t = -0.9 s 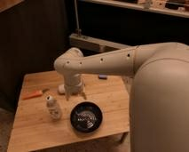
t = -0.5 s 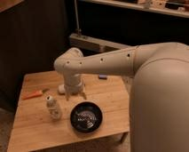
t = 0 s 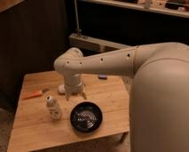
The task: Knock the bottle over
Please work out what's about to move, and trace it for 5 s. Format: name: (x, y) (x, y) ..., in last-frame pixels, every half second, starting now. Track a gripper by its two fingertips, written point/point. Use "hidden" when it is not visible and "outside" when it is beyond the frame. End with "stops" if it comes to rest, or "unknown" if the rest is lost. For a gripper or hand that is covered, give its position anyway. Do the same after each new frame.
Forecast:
robot's right gripper: (67, 99)/(85, 97) (67, 99)/(85, 97) (67, 99)/(85, 97) (67, 99)/(85, 97) (66, 98)/(85, 96) (71, 97)/(81, 97) (70, 103)/(71, 103) (53, 112)/(54, 112) (54, 108)/(55, 107) (54, 104)/(56, 104) (53, 101)/(54, 101)

